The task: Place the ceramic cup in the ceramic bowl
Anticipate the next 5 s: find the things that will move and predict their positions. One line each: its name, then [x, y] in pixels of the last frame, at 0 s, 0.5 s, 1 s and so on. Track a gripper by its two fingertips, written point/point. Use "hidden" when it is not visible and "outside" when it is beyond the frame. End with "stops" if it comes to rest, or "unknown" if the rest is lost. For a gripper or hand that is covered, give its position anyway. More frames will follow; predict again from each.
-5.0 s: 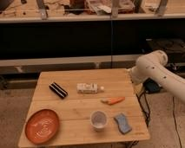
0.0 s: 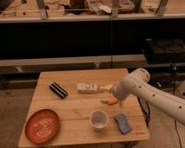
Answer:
robot's right gripper: [118, 104]/[102, 90] [117, 105]/[100, 93] [115, 107]/[98, 96] [114, 108]/[96, 99] [113, 110]/[94, 102] [113, 111]/[93, 105] [112, 112]/[92, 107] [117, 112]/[97, 109] [119, 113]/[100, 114] [119, 114]/[99, 118] [114, 118]/[99, 121]

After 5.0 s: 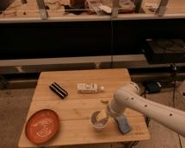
translucent white cup: [100, 121] [96, 120] [92, 120] [89, 119] [85, 119] [82, 118] [78, 117] [74, 117] [71, 116] [67, 116] [63, 115]
robot's right gripper: [114, 118]/[99, 121] [107, 119]/[102, 119] [104, 117]/[103, 117] [102, 116]/[101, 116] [100, 114]/[99, 114] [97, 112]/[96, 112] [94, 110]/[93, 110] [90, 109]/[88, 109] [83, 110]/[81, 110] [76, 111]/[75, 111] [71, 112]/[70, 113]

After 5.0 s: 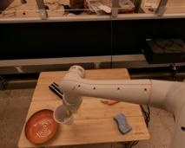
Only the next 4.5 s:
translucent white cup: [63, 115] [62, 116] [61, 116] [59, 117] [58, 117] [56, 118] [55, 118] [54, 119] [52, 119] [51, 119]
robot's right gripper: [71, 112]/[70, 113] [69, 113]/[68, 113] [69, 113]/[68, 113] [69, 113]/[68, 113] [69, 113]/[68, 113] [64, 113]/[63, 114] [61, 114]/[60, 115] [64, 114]/[62, 116] [60, 115]/[59, 116] [62, 114]/[59, 117]

